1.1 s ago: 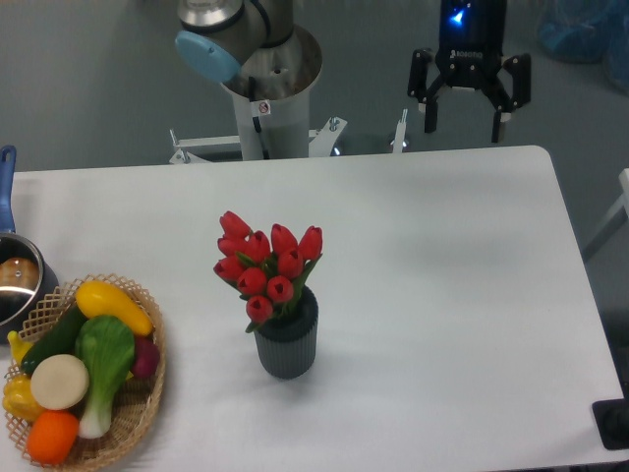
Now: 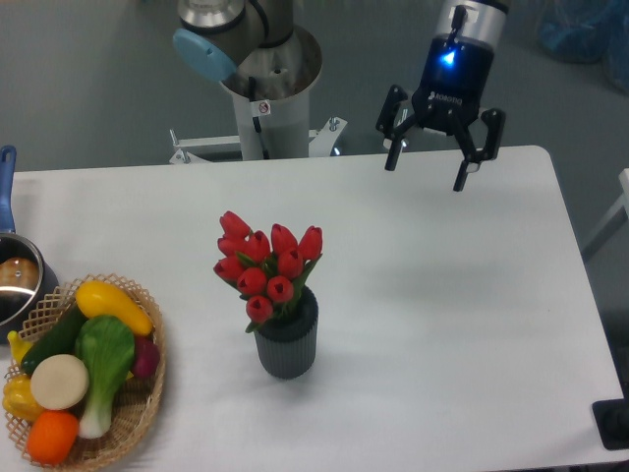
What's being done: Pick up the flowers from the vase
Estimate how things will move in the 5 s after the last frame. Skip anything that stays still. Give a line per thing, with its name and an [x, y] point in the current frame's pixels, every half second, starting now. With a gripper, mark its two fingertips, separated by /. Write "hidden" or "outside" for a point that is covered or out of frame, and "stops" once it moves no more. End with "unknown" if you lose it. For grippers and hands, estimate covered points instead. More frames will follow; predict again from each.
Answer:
red tulip bouquet: [269, 274] [269, 274] [269, 274] [269, 274] [269, 274] [269, 274] [267, 278] [265, 283] [265, 284] [271, 274] [279, 256]
gripper: [458, 185]/[395, 168] [435, 232]/[376, 208] [427, 256]/[371, 230] [371, 286]/[324, 252] [338, 286]/[293, 249] [313, 292]/[270, 252] [304, 303]/[263, 261] [294, 313]/[265, 282] [281, 305]/[271, 294] [281, 298]/[271, 288] [292, 280]/[280, 269]

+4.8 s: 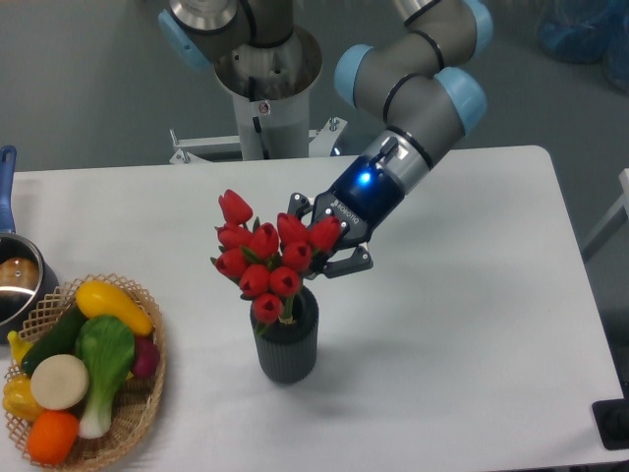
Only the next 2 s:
red tulip bouquet: [277, 265] [282, 245] [301, 225] [320, 202] [330, 189]
gripper: [289, 287]/[277, 276] [292, 268]/[279, 257] [320, 250]/[304, 238] [330, 224]/[313, 211] [358, 209]/[340, 198]

